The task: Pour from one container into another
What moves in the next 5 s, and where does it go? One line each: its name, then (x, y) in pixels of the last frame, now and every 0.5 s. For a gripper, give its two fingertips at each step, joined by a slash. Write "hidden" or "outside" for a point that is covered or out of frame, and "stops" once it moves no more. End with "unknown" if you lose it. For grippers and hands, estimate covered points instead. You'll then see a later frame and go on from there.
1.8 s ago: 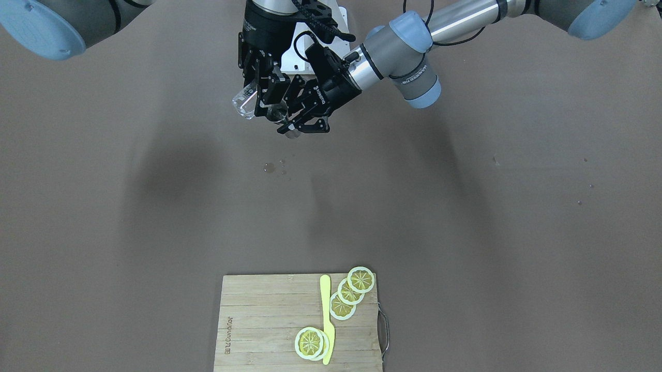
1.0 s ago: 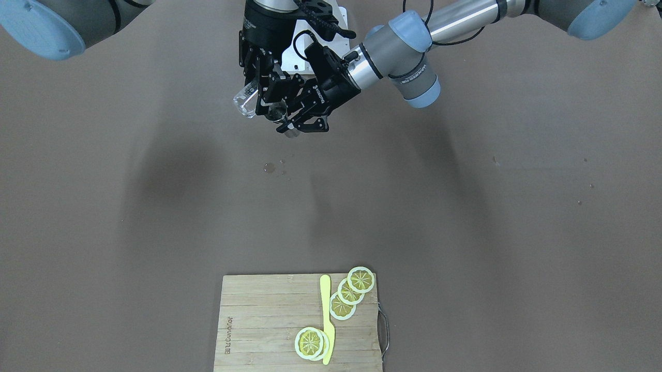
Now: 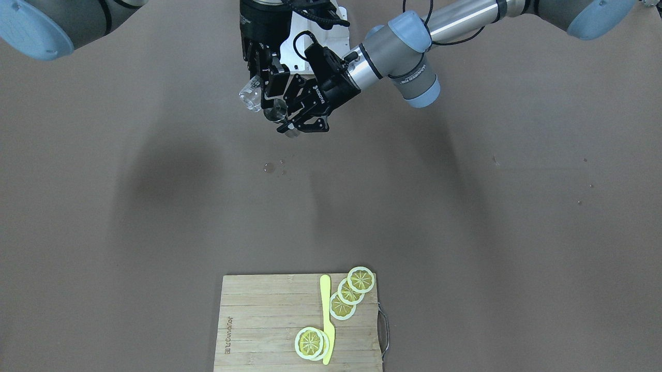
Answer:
clear glass measuring cup: (255, 93) (224, 103) (192, 113) (159, 124) (126, 135) (98, 151) (71, 168) (46, 183) (40, 188) (35, 193) (33, 190)
steel jigger: (282, 119) (282, 119) (289, 125) (300, 135) (311, 145) (348, 153) (389, 161) (426, 167) (431, 165) stops
robot's left gripper: (279, 131)/(275, 124) (278, 131)/(275, 123) (279, 132)/(275, 125) (291, 148)/(286, 141) (316, 164)/(310, 158) (364, 177)/(356, 172) (415, 186)/(405, 183) (444, 171)/(435, 169) (456, 164)/(447, 163) (441, 171)/(432, 170) (430, 180)/(421, 179)
robot's right gripper: (256, 92)/(266, 107) (227, 98)/(235, 115) (194, 114)/(199, 131) (161, 127)/(163, 144) (123, 139)/(122, 158) (89, 157)/(85, 177) (67, 173)/(62, 194) (60, 179)/(56, 201) (56, 186)/(52, 207) (51, 188)/(47, 208) (47, 182)/(43, 202)

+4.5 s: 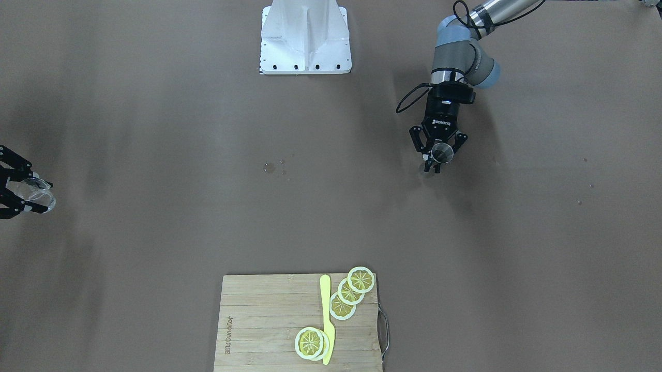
clear glass measuring cup: (34, 193) (33, 190) (33, 187) (46, 193) (58, 199) (75, 196) (85, 195) (88, 197) (90, 199) stops
steel jigger: (438, 162) (435, 166) (432, 170) (430, 171) (427, 173) (426, 174) stops
robot's left gripper: (438, 172)/(430, 171) (430, 180)/(422, 179) (434, 182)/(426, 182) (434, 184)/(426, 184) (430, 186)/(422, 185) (428, 186)/(420, 185) (426, 186)/(418, 185) (425, 186)/(417, 186) (425, 187)/(417, 186) (425, 186)/(415, 185) (427, 185)/(411, 183)
robot's right gripper: (51, 188)/(47, 208) (47, 182)/(42, 201) (47, 182)/(40, 203) (49, 189)/(39, 209) (73, 196)/(60, 216) (99, 193)/(85, 213) (108, 190)/(94, 209) (108, 194)/(93, 212) stops

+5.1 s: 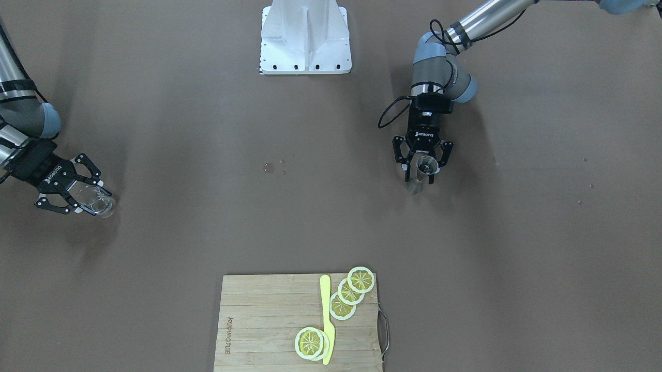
robot's left gripper: (428, 184)/(411, 183) (436, 177)/(400, 172) (441, 153)/(406, 147) (439, 132)/(402, 122) (432, 124)/(395, 110) (444, 137)/(406, 121) (445, 146)/(408, 128) (478, 153)/(442, 138) (558, 171)/(524, 165) (630, 172)/(602, 178) outside/(636, 179)
robot's right gripper: (109, 196)/(96, 213) (109, 196)/(96, 212) (110, 196)/(96, 212) (110, 195)/(97, 212) (112, 186)/(87, 216) (109, 182)/(84, 213) (93, 176)/(65, 208) (52, 185)/(14, 218) (5, 211)/outside outside outside

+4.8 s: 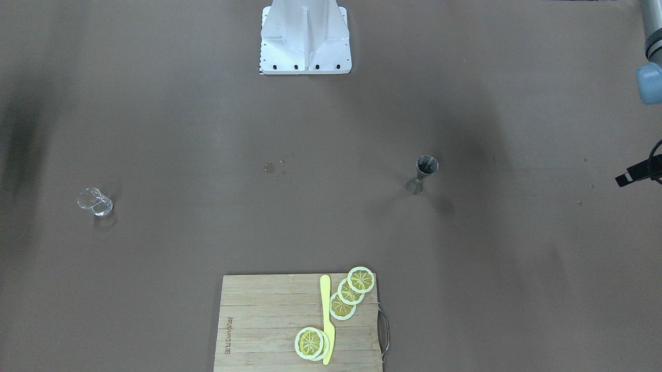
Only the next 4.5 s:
robot's left gripper: (649, 175)/(619, 181) outside outside outside outside outside stops

